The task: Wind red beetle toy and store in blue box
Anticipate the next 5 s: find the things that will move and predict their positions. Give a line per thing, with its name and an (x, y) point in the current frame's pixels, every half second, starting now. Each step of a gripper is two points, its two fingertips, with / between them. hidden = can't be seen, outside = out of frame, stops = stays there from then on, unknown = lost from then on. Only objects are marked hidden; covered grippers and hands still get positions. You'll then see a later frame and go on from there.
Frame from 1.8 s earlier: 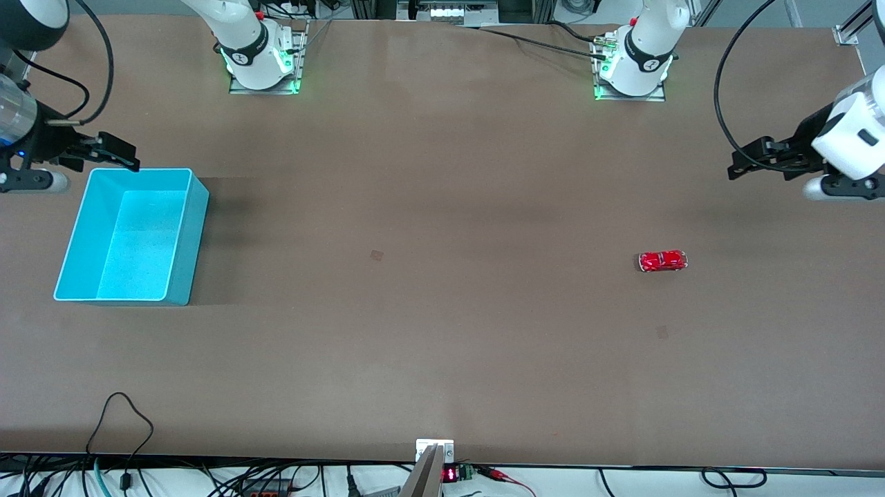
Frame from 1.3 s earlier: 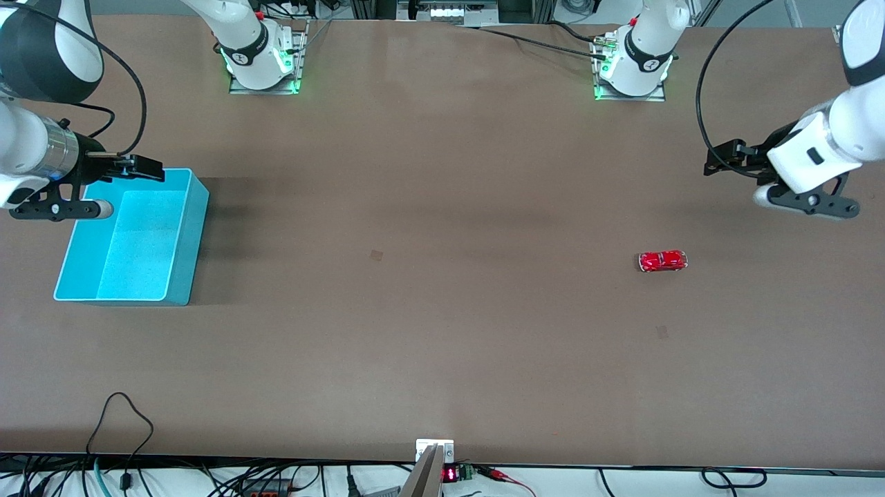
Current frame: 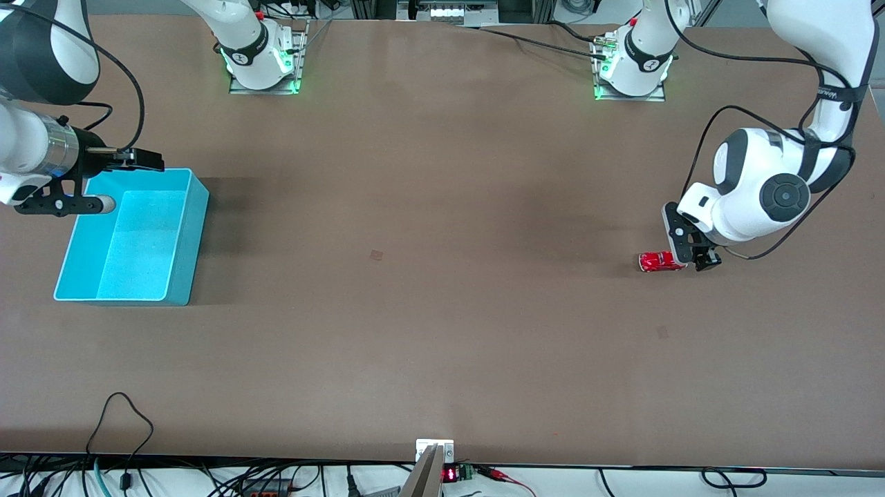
red beetle toy car: (662, 261) (662, 261) (662, 261) (662, 261) (662, 261) (667, 260) (672, 259) (677, 258) (693, 255) (711, 251) (655, 253)
robot's left gripper: (678, 222)/(689, 258) (676, 233)/(682, 268) (668, 235)/(673, 270) (667, 238)/(671, 269) (667, 244)/(671, 268) (668, 250)/(670, 265) (668, 250)/(670, 265) (679, 249)/(682, 264) (714, 245)/(716, 259) (727, 236)/(729, 254) (746, 225)/(747, 263)
robot's right gripper: (112, 167)/(159, 167) (96, 164)/(148, 164) (80, 165)/(135, 164) (91, 166)/(144, 164) (116, 170)/(164, 166) (124, 173)/(170, 170) (123, 174)/(170, 171) (123, 174)/(170, 171) (124, 176)/(170, 170) (117, 188)/(160, 168) (118, 202)/(154, 170)

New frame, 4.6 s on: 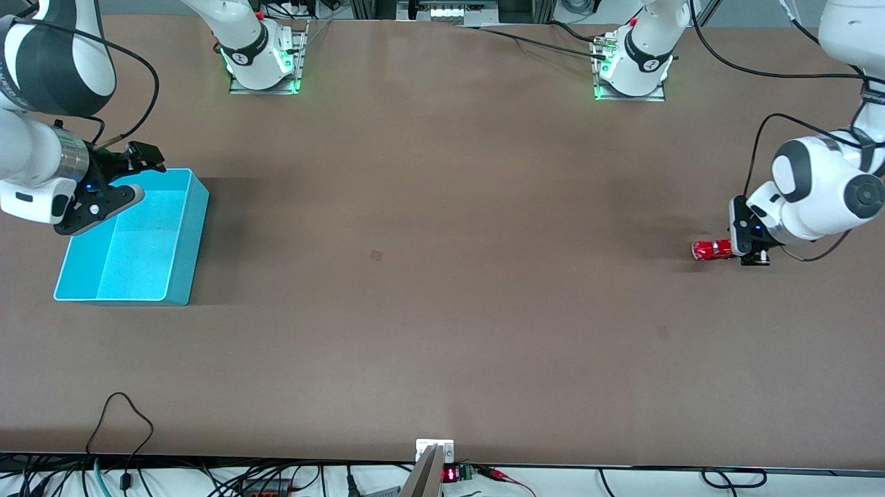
red beetle toy car: (715, 250) (639, 254) (471, 261) (344, 267) (293, 270) (242, 272) (221, 273) stops
robot's left gripper: (730, 232)/(732, 255) (744, 225)/(745, 263) (738, 238)/(742, 278) (718, 253)/(747, 290) (722, 270)/(772, 288) (756, 250)/(812, 251) (772, 219)/(828, 216) (762, 205)/(817, 202) (763, 200)/(818, 197) (758, 191)/(813, 188) (753, 190)/(808, 188)
robot's right gripper: (117, 191)/(160, 168) (117, 206)/(150, 173) (106, 228)/(133, 189) (104, 240)/(125, 197) (111, 249)/(125, 205) (111, 254)/(123, 210) (119, 266)/(131, 222) (137, 275)/(148, 233) (164, 281)/(173, 242) (192, 279)/(199, 242) (207, 286)/(212, 251)

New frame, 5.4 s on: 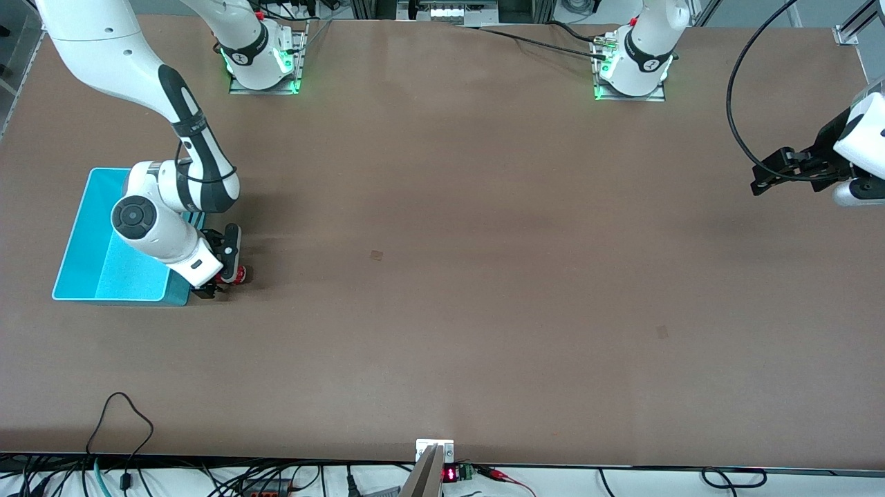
red beetle toy car: (221, 273) (221, 273) (228, 275) (208, 264) (159, 243) (117, 215) (130, 207) (140, 205) (149, 203) stops
robot's right gripper: (217, 289)/(221, 254) (219, 287)/(223, 255) (225, 283)/(227, 267) (223, 275)/(230, 258) (140, 250)/(158, 236) (105, 212)/(124, 207) (125, 206)/(142, 204) (133, 203)/(150, 203) (140, 205)/(157, 206) (125, 207)/(160, 209) (103, 213)/(143, 211)

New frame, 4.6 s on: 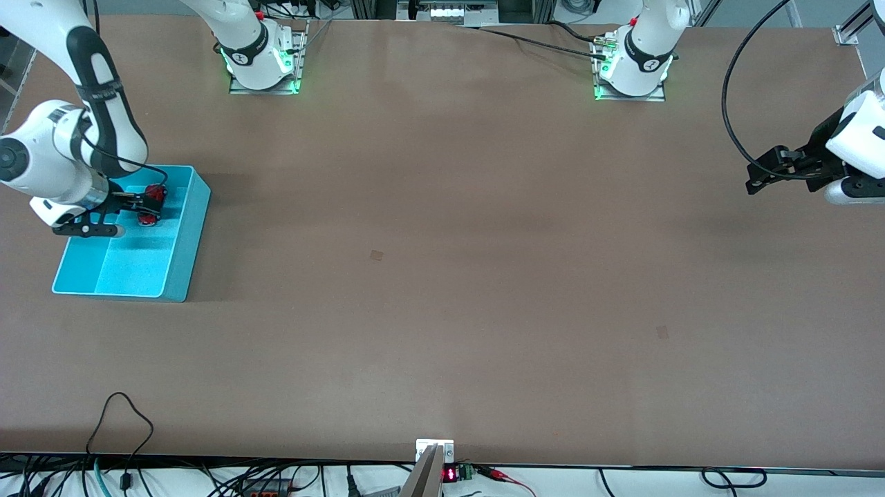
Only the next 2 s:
robot's right gripper: (120, 210)/(157, 211) (96, 211)/(138, 207) (67, 185)/(117, 181) (39, 142)/(98, 140) (41, 142)/(98, 141)

